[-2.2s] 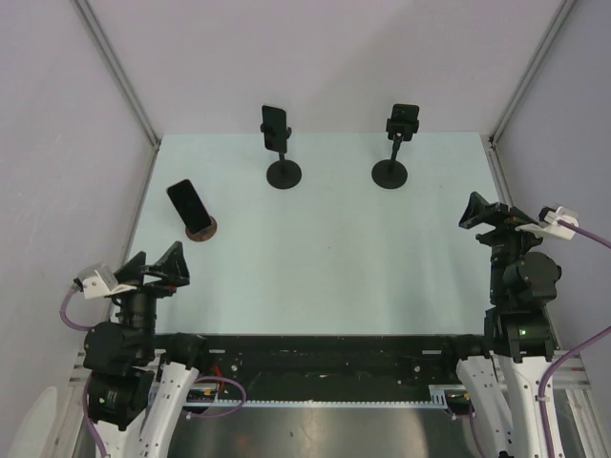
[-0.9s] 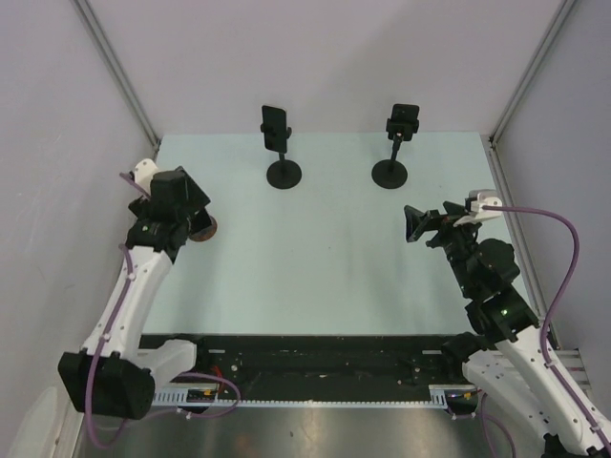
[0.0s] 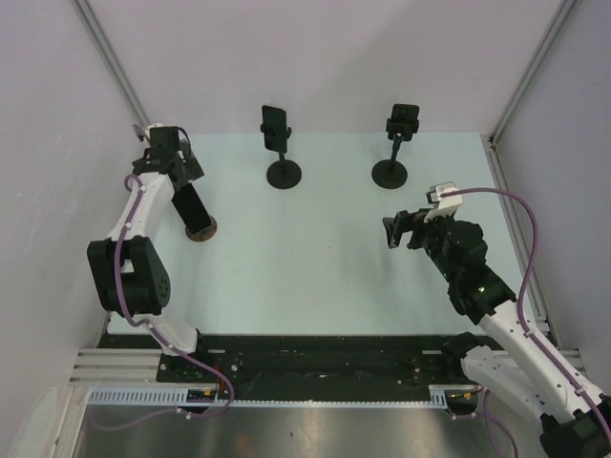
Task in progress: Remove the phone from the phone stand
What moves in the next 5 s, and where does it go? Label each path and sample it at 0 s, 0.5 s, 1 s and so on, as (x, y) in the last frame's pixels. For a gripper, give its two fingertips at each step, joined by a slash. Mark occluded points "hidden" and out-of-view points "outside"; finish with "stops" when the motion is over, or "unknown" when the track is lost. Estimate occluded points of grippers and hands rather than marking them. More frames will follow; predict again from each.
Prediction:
black phone with pinkish edge: (189, 206) (189, 206) (189, 206) (189, 206) (189, 206) (190, 205) (192, 204) (227, 196) (286, 202) (317, 212) (325, 213)
robot's left gripper: (161, 190)/(190, 175) (163, 195)/(192, 181) (170, 208)/(198, 195) (172, 208)/(198, 196) (173, 206)/(198, 194) (176, 205)/(199, 194) (178, 202)/(200, 190) (206, 189)/(228, 177) (280, 194)/(300, 183) (311, 212)/(331, 199) (317, 206)/(336, 193)
robot's right gripper: (385, 218)/(419, 210) (381, 221)/(414, 211) (380, 221)/(413, 211) (380, 222)/(412, 212) (380, 222)/(413, 212) (380, 223)/(413, 212) (377, 225)/(409, 213) (358, 230)/(385, 214) (338, 230)/(359, 221) (328, 229)/(343, 223) (332, 225)/(332, 225)

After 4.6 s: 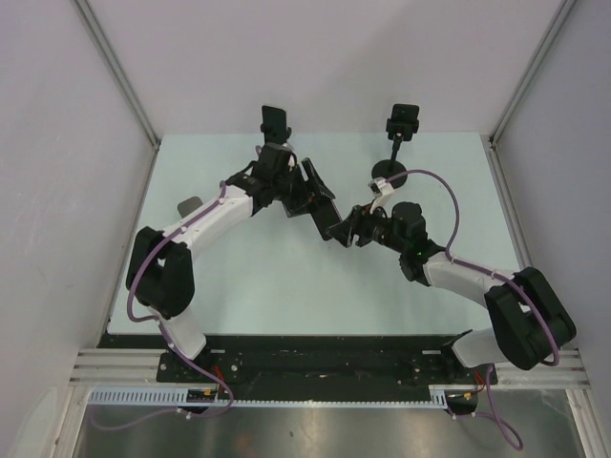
black phone with pinkish edge: (323, 215) (326, 212) (359, 210) (412, 218) (422, 230) (420, 237) (418, 242) stops
robot's left gripper: (314, 209)/(333, 197) (318, 206)/(337, 193) (296, 179)/(323, 170) (243, 187)/(277, 186) (214, 195)/(250, 193) (215, 192)/(251, 189) (213, 192)/(249, 188) (211, 194)/(247, 190) (209, 195)/(245, 191) stops
robot's right gripper: (327, 229)/(340, 224) (333, 225)/(333, 225) (358, 226)/(359, 226) (417, 231)/(418, 232) (424, 244)/(424, 244) (421, 254)/(426, 260) (427, 247)/(445, 265) (417, 235)/(448, 243) (401, 247)/(432, 244) (408, 247)/(439, 243) (394, 233)/(426, 230)

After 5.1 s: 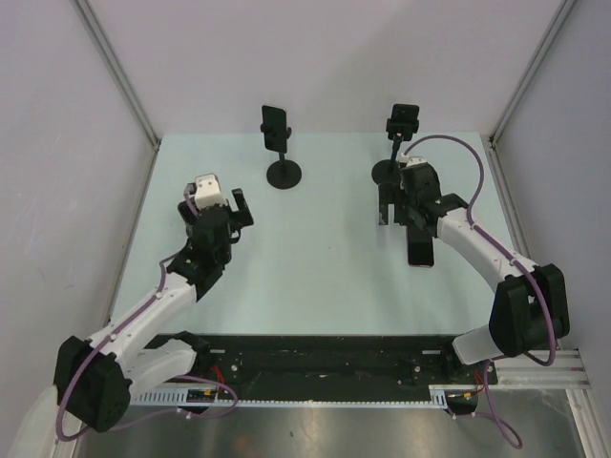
black phone with silver edge: (274, 129) (274, 129) (274, 129) (274, 129) (274, 129) (274, 129) (274, 129) (274, 129) (274, 129) (278, 136) (295, 179)
small stand with round wooden base: (197, 219) (197, 219) (197, 219) (194, 217) (186, 194) stops
black clamp stand with round base: (282, 158) (282, 158) (282, 158) (282, 158) (282, 158) (282, 158) (282, 158) (282, 158) (282, 158) (286, 164) (304, 208)
robot's left gripper: (206, 209)/(239, 200) (179, 211)/(208, 196) (178, 220)/(206, 206) (179, 214)/(200, 206) (172, 188)/(194, 186) (170, 182)/(200, 181) (207, 121)/(238, 126) (258, 107)/(286, 115) (267, 113)/(292, 120) (273, 120)/(293, 126) (292, 161)/(312, 169)
robot's right gripper: (383, 218)/(416, 216) (368, 216)/(398, 212) (369, 214)/(399, 210) (368, 214)/(398, 209) (364, 217)/(394, 210) (361, 221)/(390, 212) (359, 222)/(388, 211) (362, 221)/(391, 211) (363, 223)/(393, 212) (362, 220)/(391, 209) (348, 202)/(376, 191)

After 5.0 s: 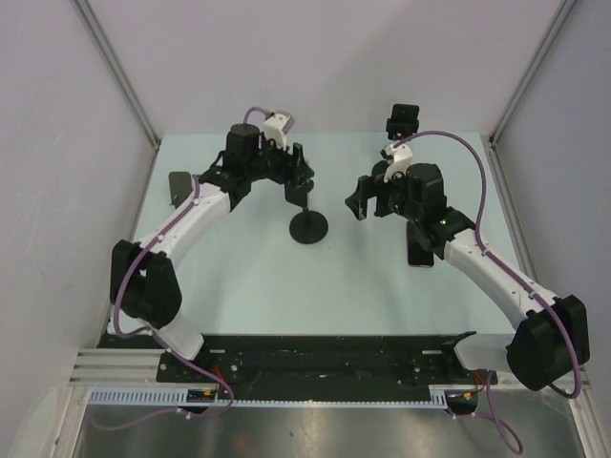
black phone with silver edge: (297, 183) (310, 210) (305, 216) (305, 218) (306, 218) (308, 220) stops
black clamp stand with round base: (305, 212) (315, 233) (311, 238) (310, 240) (311, 241) (312, 243) stops
robot's left gripper: (294, 164)/(313, 172) (308, 189)/(329, 201) (302, 195)/(323, 207) (303, 197)/(324, 209) (302, 197)/(323, 209) (300, 202)/(315, 216) (290, 203)/(295, 207) (298, 201)/(324, 219) (302, 197)/(330, 212) (307, 196)/(329, 208) (307, 196)/(328, 209)
robot's right gripper: (347, 200)/(375, 190) (325, 212)/(345, 200) (312, 228)/(330, 213) (311, 225)/(325, 212) (314, 223)/(318, 220) (315, 228)/(319, 223) (318, 229)/(321, 225) (318, 227)/(322, 223) (317, 226)/(321, 222) (317, 226)/(322, 221) (322, 225)/(325, 221)

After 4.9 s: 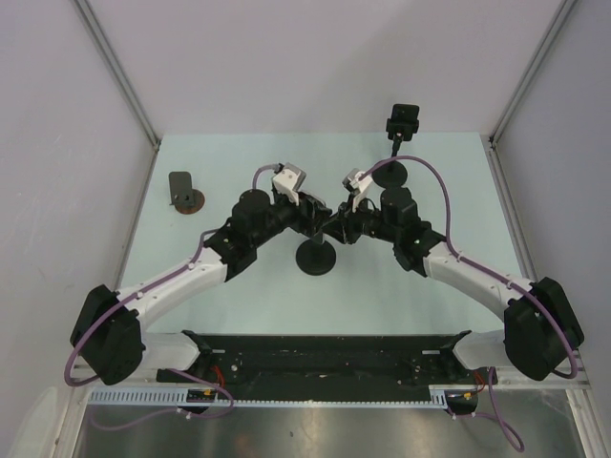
black phone with silver edge: (311, 218) (311, 218) (302, 213) (299, 213) (299, 215) (299, 218) (299, 220) (299, 212) (298, 189) (306, 189) (306, 190)
black clamp stand with round base: (315, 243) (316, 243) (309, 235) (306, 234) (306, 235) (306, 230) (303, 230) (296, 232) stops
robot's left gripper: (308, 196)/(329, 209) (306, 197)/(324, 211) (291, 191)/(311, 203) (291, 194)/(310, 206) (292, 195)/(311, 208) (291, 197)/(310, 210) (294, 200)/(312, 214) (291, 191)/(310, 201) (284, 172)/(302, 168) (296, 174)/(312, 168) (296, 174)/(312, 169)
robot's right gripper: (321, 225)/(325, 221) (321, 225)/(325, 221) (328, 222)/(336, 215) (321, 228)/(334, 214) (308, 222)/(320, 207) (314, 210)/(315, 208) (320, 212)/(326, 206) (328, 208)/(343, 196) (326, 211)/(342, 192) (311, 213)/(323, 195) (312, 204)/(313, 203)

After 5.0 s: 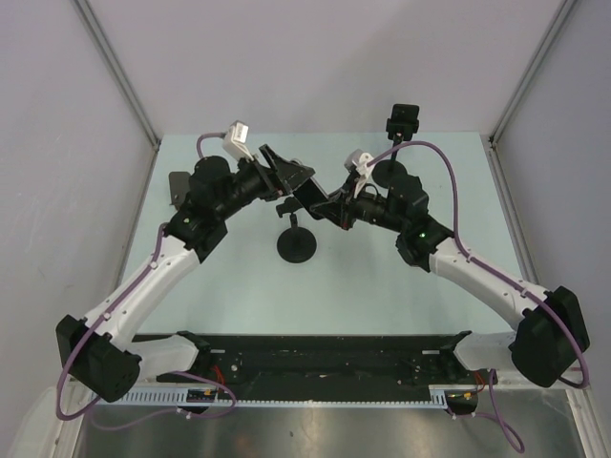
black phone with silver edge: (306, 190) (338, 189) (426, 206) (460, 234) (445, 238) (444, 244) (446, 248) (445, 247) (440, 244) stops
robot's left gripper: (296, 174)/(312, 169) (253, 155)/(282, 157) (227, 175)/(262, 179) (216, 174)/(254, 180) (216, 176)/(254, 181) (216, 177)/(254, 183) (217, 177)/(255, 183) (219, 177)/(257, 184) (222, 178)/(259, 184) (227, 178)/(264, 186) (229, 178)/(265, 187)
robot's right gripper: (312, 204)/(313, 203) (345, 205)/(346, 204) (425, 221)/(426, 221) (456, 246)/(457, 247) (443, 250)/(444, 251) (440, 259)/(444, 263) (444, 249)/(461, 262) (447, 240)/(460, 247) (440, 233)/(451, 239) (448, 228)/(468, 242) (435, 260)/(449, 282)

